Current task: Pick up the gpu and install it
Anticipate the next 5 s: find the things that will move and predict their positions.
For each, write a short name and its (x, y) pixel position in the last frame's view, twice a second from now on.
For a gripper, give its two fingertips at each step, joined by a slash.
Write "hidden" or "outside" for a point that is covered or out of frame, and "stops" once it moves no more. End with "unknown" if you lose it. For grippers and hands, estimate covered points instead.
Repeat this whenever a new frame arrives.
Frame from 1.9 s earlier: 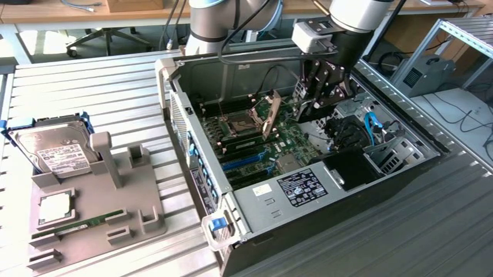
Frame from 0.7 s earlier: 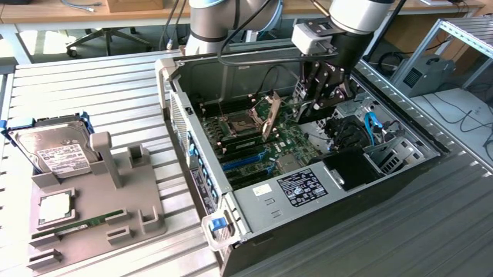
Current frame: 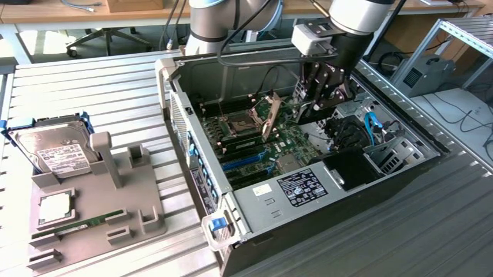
graphics card with metal bracket: (298, 112) (295, 113) (288, 115) (280, 118) (278, 118) (277, 119) stops
gripper: (306, 108)/(311, 114) (305, 108)/(310, 114) (293, 112)/(298, 118) (288, 114)/(292, 120) (287, 114)/(291, 121) (285, 115)/(290, 121) stops

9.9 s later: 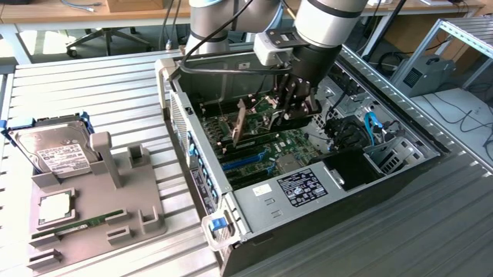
graphics card with metal bracket: (269, 119) (269, 119) (269, 120) (269, 122) (269, 123) (268, 124) (268, 124) (268, 126) stops
gripper: (279, 116)/(283, 122) (279, 116)/(283, 123) (279, 117)/(283, 124) (279, 118)/(283, 125) (279, 119)/(283, 125) (279, 119)/(283, 126) (279, 120)/(282, 127) (278, 122)/(282, 129) stops

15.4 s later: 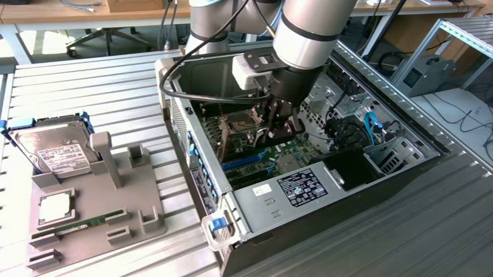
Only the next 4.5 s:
graphics card with metal bracket: (253, 135) (253, 135) (252, 134) (250, 132) (246, 137) (244, 140) (242, 143) (241, 145) (240, 148) (238, 150)
gripper: (264, 133)/(268, 140) (264, 133)/(268, 140) (262, 131)/(266, 138) (260, 130)/(264, 137) (257, 133)/(260, 140) (255, 136)/(258, 142) (252, 138)/(256, 145) (251, 141)/(255, 148) (250, 143)/(253, 149) (248, 144)/(252, 151)

